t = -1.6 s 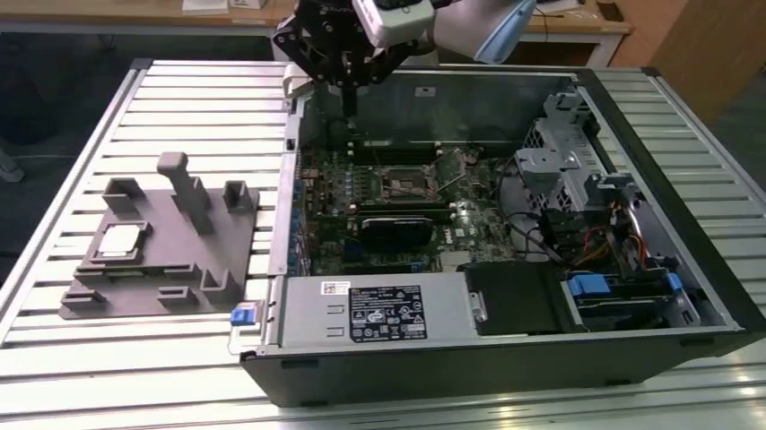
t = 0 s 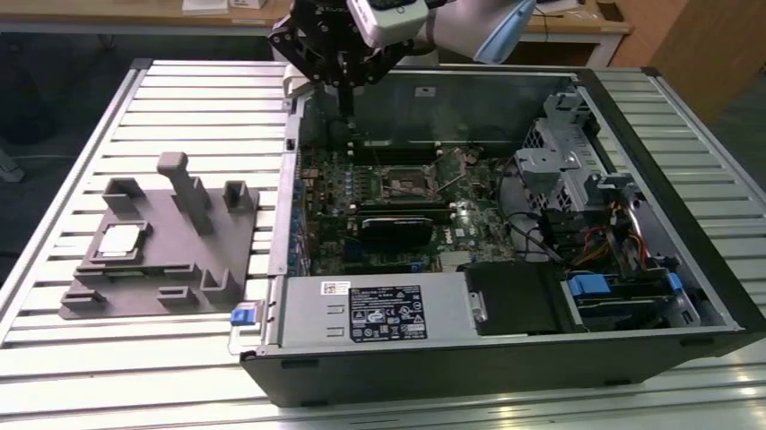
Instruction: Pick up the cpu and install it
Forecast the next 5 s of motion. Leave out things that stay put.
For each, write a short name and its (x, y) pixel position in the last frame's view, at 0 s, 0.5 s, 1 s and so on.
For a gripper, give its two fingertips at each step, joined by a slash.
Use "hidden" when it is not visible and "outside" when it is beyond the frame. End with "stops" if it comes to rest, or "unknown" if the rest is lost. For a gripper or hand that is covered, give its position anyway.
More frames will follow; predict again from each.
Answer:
gripper: (348, 125)/(347, 125) (344, 125)/(344, 125) (344, 125)/(343, 125) (343, 125)/(342, 125) (340, 125)/(339, 125) (337, 126)/(336, 126) (334, 126)/(334, 126) (332, 126)/(331, 126) (329, 126)/(329, 126) stops

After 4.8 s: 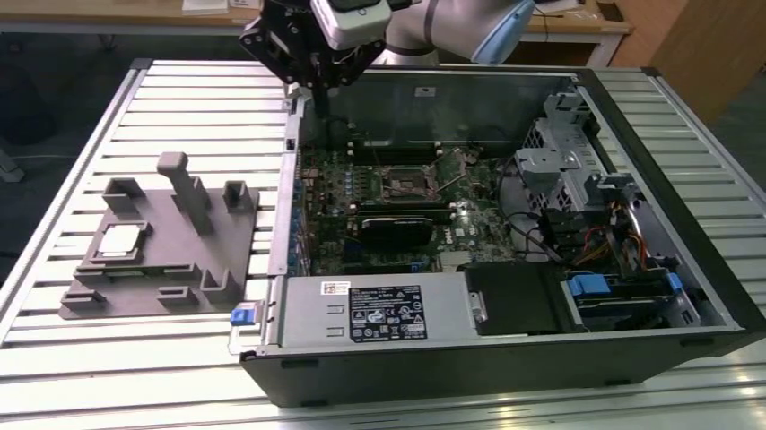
gripper: (325, 126)/(325, 126) (323, 126)/(322, 126) (320, 127)/(320, 127) (317, 127)/(317, 127) (315, 127)/(314, 127) (312, 127)/(312, 127) (309, 127)/(309, 127) (307, 127)/(306, 127) (304, 127)/(303, 127) (300, 127)/(300, 127) (297, 127)/(297, 127)

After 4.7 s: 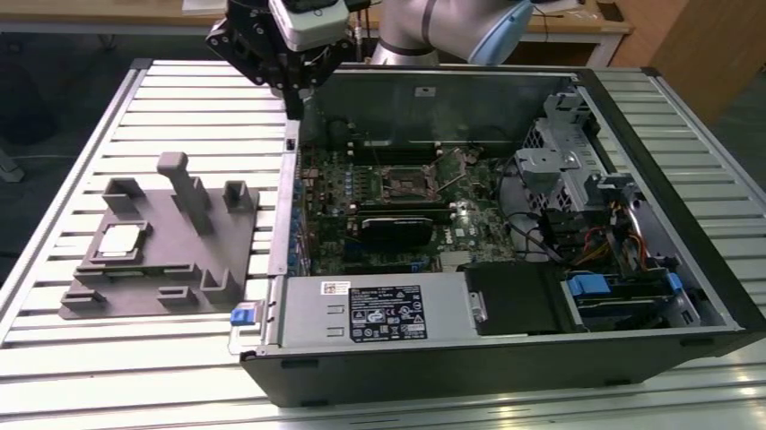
gripper: (299, 127)/(299, 127) (296, 127)/(296, 127) (293, 127)/(293, 127) (288, 128)/(287, 128) (282, 128)/(282, 128) (278, 128)/(277, 128) (275, 128)/(274, 128) (271, 128)/(270, 128) (265, 129)/(264, 129) (259, 129)/(258, 129) (254, 129)/(253, 129)

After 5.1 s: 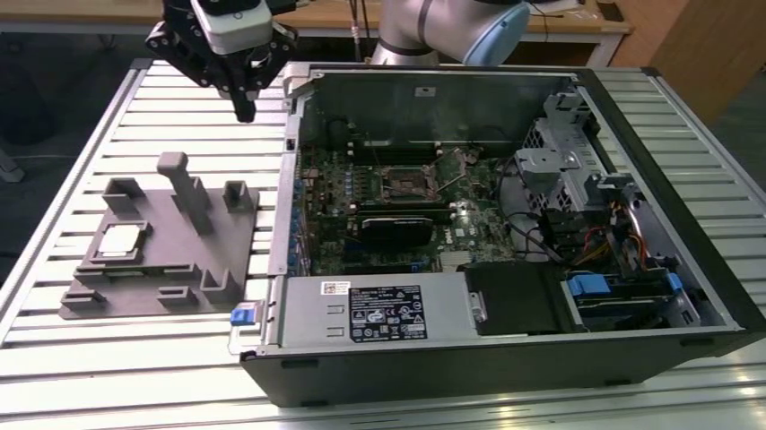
gripper: (253, 130)/(252, 129) (249, 130)/(248, 130) (245, 130)/(244, 130) (226, 131)/(226, 131) (222, 132)/(222, 132) (218, 132)/(218, 132) (214, 132)/(214, 132) (210, 132)/(210, 132) (205, 133)/(204, 133) (200, 133)/(199, 133) (194, 133)/(194, 133)

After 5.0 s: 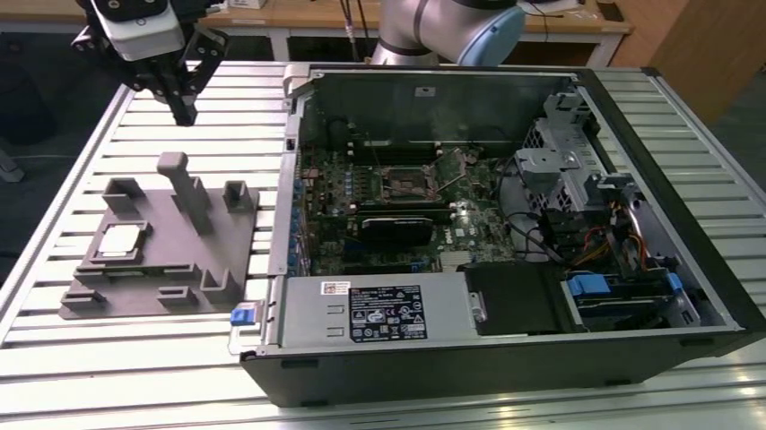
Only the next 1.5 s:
gripper: (194, 133)/(194, 133) (188, 134)/(188, 134) (184, 134)/(183, 134) (178, 134)/(177, 134)

